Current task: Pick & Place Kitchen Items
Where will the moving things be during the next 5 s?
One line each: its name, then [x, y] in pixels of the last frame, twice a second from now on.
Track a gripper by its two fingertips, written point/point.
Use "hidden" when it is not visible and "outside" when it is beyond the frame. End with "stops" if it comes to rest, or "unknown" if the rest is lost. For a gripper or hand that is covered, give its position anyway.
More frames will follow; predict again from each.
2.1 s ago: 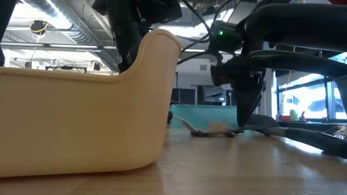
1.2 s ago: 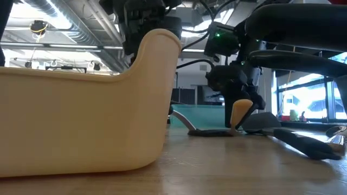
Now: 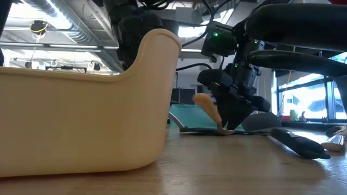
beige plastic basket: [81, 115] [79, 91] [78, 106] [77, 114] stops
spoon with wooden handle: [213, 114] [201, 114] [200, 114] [198, 119] [196, 129] [195, 136] stops
black spatula with red accent: [181, 124] [176, 125] [176, 124] [175, 116] [172, 96] [176, 85] [191, 85] [192, 92] [192, 97] [189, 99] [190, 96]
left gripper: [149, 123]/[154, 124] [137, 119]/[141, 120] [137, 120]/[142, 121] [139, 113]/[143, 114] [142, 94]/[147, 95] [152, 86]/[156, 87] [171, 93]/[174, 93] [172, 103]/[176, 103] [171, 108]/[174, 109] [168, 110]/[172, 110] [169, 106]/[172, 106]
right gripper: [221, 128]/[230, 130] [217, 129]/[227, 131] [216, 129]/[225, 131] [214, 108]/[223, 110] [213, 58]/[219, 58] [218, 24]/[223, 23] [234, 15]/[238, 14] stops

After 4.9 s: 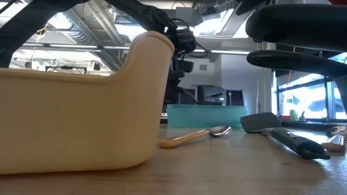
black spatula with red accent: [191, 96] [189, 96] [184, 100] [182, 105] stops
left gripper: [170, 106]/[173, 106] [167, 105]/[170, 106] [163, 106]/[167, 107] [162, 106]/[169, 107] [177, 92]/[184, 90] [195, 76]/[201, 72] [203, 73]/[212, 67] [211, 70]/[223, 62] [205, 80]/[219, 71] [194, 92]/[211, 85] [191, 97]/[205, 92]
right gripper: [236, 15]/[240, 14] [235, 14]/[239, 13] [234, 13]/[238, 12] [233, 12]/[237, 11] [237, 12]/[241, 13] [244, 21]/[250, 25] [247, 43]/[260, 49] [250, 64]/[269, 73] [249, 79]/[268, 86] [246, 91]/[265, 97] [232, 104]/[262, 110]

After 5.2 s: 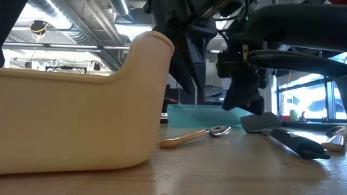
spoon with wooden handle: [195, 136] [195, 136] [196, 126] [197, 116] [200, 112] [195, 135] [189, 138] [185, 138] [185, 138] [184, 138] [182, 132]
black spatula with steel neck: [283, 135] [283, 135] [288, 131] [292, 126] [293, 125] [292, 125] [291, 114] [293, 134] stops
left gripper: [191, 96]/[202, 93] [188, 96]/[200, 92] [193, 96]/[207, 88] [198, 95]/[214, 83] [184, 95]/[207, 87] [185, 126]/[208, 120] [183, 134]/[207, 131] [182, 135]/[206, 132] [182, 135]/[206, 132] [168, 138]/[192, 137] [162, 142]/[185, 141]
right gripper: [224, 109]/[260, 115] [223, 117]/[263, 116] [226, 125]/[264, 122] [228, 132]/[265, 128] [229, 135]/[266, 130] [230, 135]/[266, 130] [227, 133]/[264, 129] [220, 121]/[258, 123] [215, 121]/[255, 123] [209, 127]/[249, 126] [211, 134]/[250, 127]

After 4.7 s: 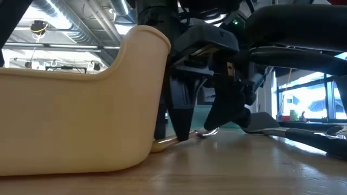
beige plastic basket: [73, 113] [68, 106] [61, 97] [56, 98] [56, 98] [56, 98] [57, 98] [58, 98] [60, 97] stops
spoon with wooden handle: [183, 138] [181, 125] [184, 115] [188, 104] [184, 78] [160, 65] [124, 62] [88, 58] [72, 79] [69, 101] [67, 112]
left gripper: [159, 141]/[183, 141] [163, 142]/[186, 141] [169, 141]/[184, 141] [173, 127]/[177, 127] [161, 93]/[165, 94] [135, 78]/[139, 79] [98, 75]/[102, 76] [61, 72]/[66, 73] [48, 95]/[53, 96] [52, 113]/[60, 115] [57, 118]/[70, 119]
right gripper: [207, 130]/[246, 128] [212, 135]/[251, 127] [215, 136]/[253, 128] [224, 116]/[257, 109] [237, 61]/[261, 60] outside outside outside outside outside outside

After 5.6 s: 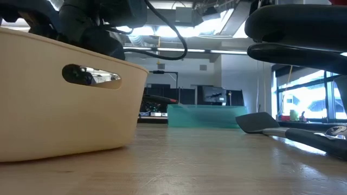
black spatula with steel neck: [293, 134] [293, 134] [293, 134] [293, 134] [293, 134] [293, 134] [259, 133] [237, 133] [237, 118] [235, 99] [233, 95]
left gripper: [62, 122]/[81, 123] [82, 83]/[93, 84] [107, 51]/[112, 51] [150, 50]/[159, 40] [177, 61]/[190, 47] [181, 58]/[193, 44] [182, 57]/[194, 43] [183, 59]/[195, 45] [207, 83]/[221, 67] [224, 104]/[241, 89] [220, 95]/[237, 82]
right gripper: outside outside outside [294, 88]/[297, 88] [293, 112]/[296, 112] [287, 125]/[292, 125] [254, 127]/[258, 126] [238, 122]/[241, 121] [248, 125]/[251, 124] [255, 129]/[258, 129] [256, 130]/[259, 130]

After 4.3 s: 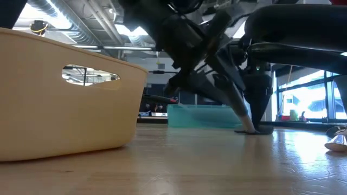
black spatula with steel neck: [237, 103] [233, 95] [233, 94] [229, 97] [223, 101] [218, 106] [212, 102] [204, 88] [198, 87] [194, 96] [191, 102]
left gripper: [230, 105]/[245, 90] [219, 100]/[237, 86] [222, 89]/[237, 76] [217, 92]/[232, 84] [207, 105]/[222, 104] [195, 116]/[206, 118] [184, 109]/[188, 110] [175, 88]/[178, 89] [170, 86]/[173, 86] [166, 97]/[170, 97] [164, 104]/[168, 104]
right gripper: [254, 129]/[258, 129] [256, 130]/[259, 130] [256, 131]/[259, 131] [256, 131]/[259, 131] [256, 131]/[259, 131] [254, 131]/[257, 131] [246, 81]/[250, 81] [244, 29]/[248, 30] [246, 17]/[249, 18] [247, 17]/[251, 18] [248, 17]/[252, 18]

